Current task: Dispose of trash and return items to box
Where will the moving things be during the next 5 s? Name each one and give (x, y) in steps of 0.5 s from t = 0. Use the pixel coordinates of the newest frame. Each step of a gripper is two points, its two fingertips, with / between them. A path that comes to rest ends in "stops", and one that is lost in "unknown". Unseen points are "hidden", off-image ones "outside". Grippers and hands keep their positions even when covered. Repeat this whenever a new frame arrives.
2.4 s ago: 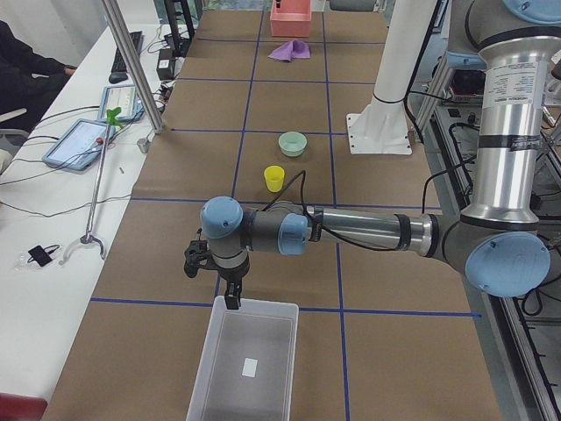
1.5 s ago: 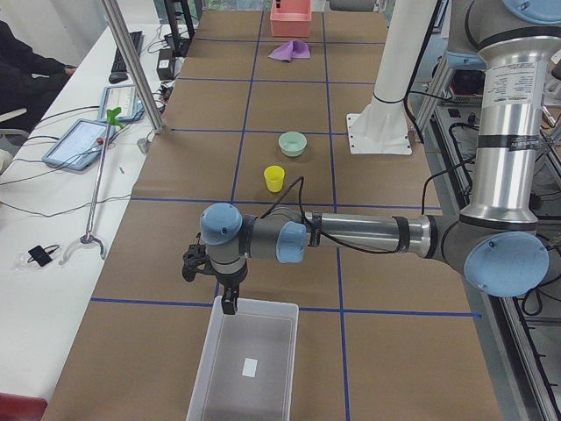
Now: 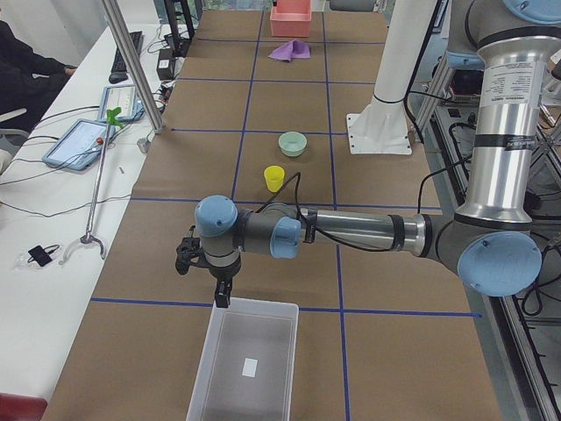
yellow cup: (274, 178) (274, 178) (274, 178) (274, 178) (274, 178) (274, 178) (273, 176) (268, 172) (259, 166) (251, 159) (232, 179)
robot's left gripper: (227, 304)/(232, 274) (214, 268)/(217, 240) (234, 213)/(232, 189) (254, 196)/(251, 175) (271, 189)/(267, 169) (279, 191)/(275, 173) (277, 187)/(275, 180) (274, 171)/(274, 171) (271, 160)/(271, 160) (251, 166)/(251, 165) (222, 189)/(222, 188)
robot's right gripper: (274, 7)/(275, 1) (275, 8)/(276, 1) (276, 9)/(276, 2) (276, 10)/(277, 4) (276, 11)/(277, 5) (276, 11)/(277, 6) (277, 12)/(277, 6) (277, 12)/(277, 7) (278, 20)/(277, 15) (284, 39)/(280, 33) (290, 48)/(285, 40)

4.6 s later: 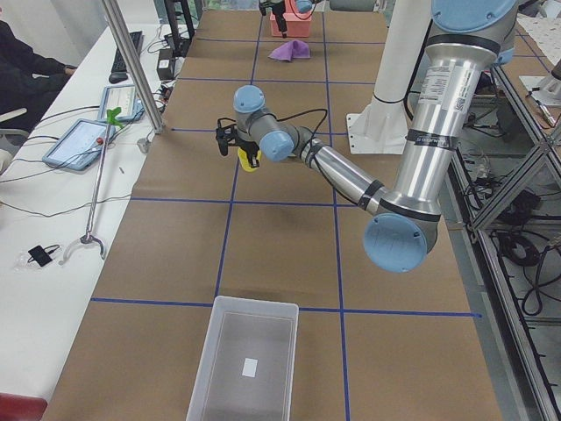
yellow cup: (249, 158) (228, 184) (207, 210) (195, 239) (203, 276) (217, 305) (233, 319) (244, 326) (249, 332) stops
purple cloth: (290, 51) (290, 51) (290, 51) (289, 47) (287, 36) (284, 21) (282, 7) (283, 3) (284, 1) hidden hidden
robot's left gripper: (246, 169)/(246, 168) (216, 194)/(216, 193) (194, 215)/(195, 214) (185, 250)/(185, 249) (191, 296)/(191, 295) (212, 318)/(212, 317) (231, 331)/(232, 330) (246, 338)/(246, 338) (245, 342)/(247, 333) (221, 338)/(230, 306) (186, 289)/(194, 256)
robot's right gripper: (286, 42)/(281, 35) (291, 48)/(286, 40) (296, 47)/(291, 41) (294, 46)/(294, 45) (290, 36)/(289, 35) (286, 13)/(285, 13) outside outside outside outside outside

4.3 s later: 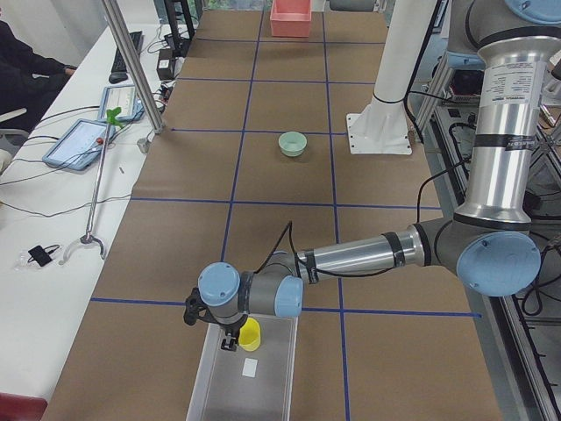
purple cloth: hidden hidden hidden (289, 2) (292, 8) (294, 13) stops
robot's left gripper: (233, 341)/(239, 318) (195, 313)/(204, 279) (182, 260)/(187, 228) (189, 230)/(191, 200) (212, 178)/(208, 154) (245, 148)/(239, 129) (276, 151)/(270, 134) (290, 160)/(285, 144) (300, 161)/(295, 147) (300, 156)/(298, 151) (297, 141)/(296, 140)

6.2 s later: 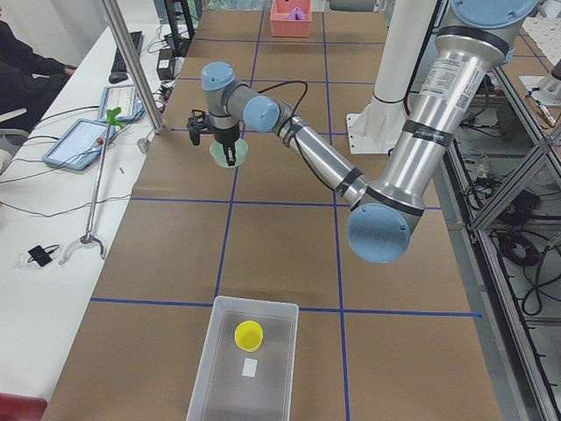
pale green bowl: (229, 152) (204, 205) (208, 262) (213, 319) hidden hidden (248, 396) stops
robot's left gripper: (230, 167)/(230, 166) (206, 219)/(206, 218) (209, 284)/(209, 283) (222, 355)/(222, 353) (234, 384)/(234, 383) (246, 393)/(245, 392) (253, 408)/(246, 394) (230, 396)/(218, 358) (195, 319)/(196, 282) (214, 272)/(220, 243) (229, 278)/(234, 249)

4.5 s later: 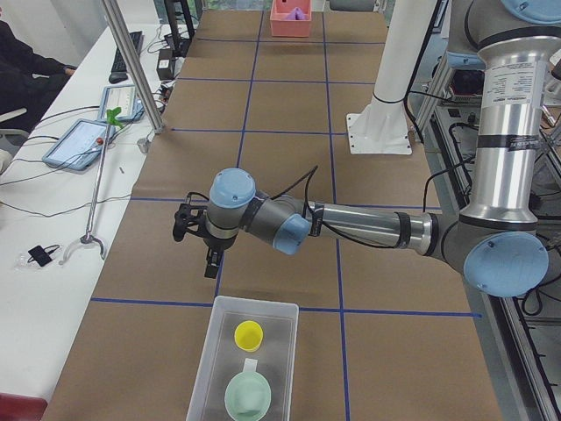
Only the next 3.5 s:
robot's left gripper: (212, 272)/(218, 243) (228, 278)/(233, 250) (235, 277)/(242, 248) (240, 284)/(248, 255) stops

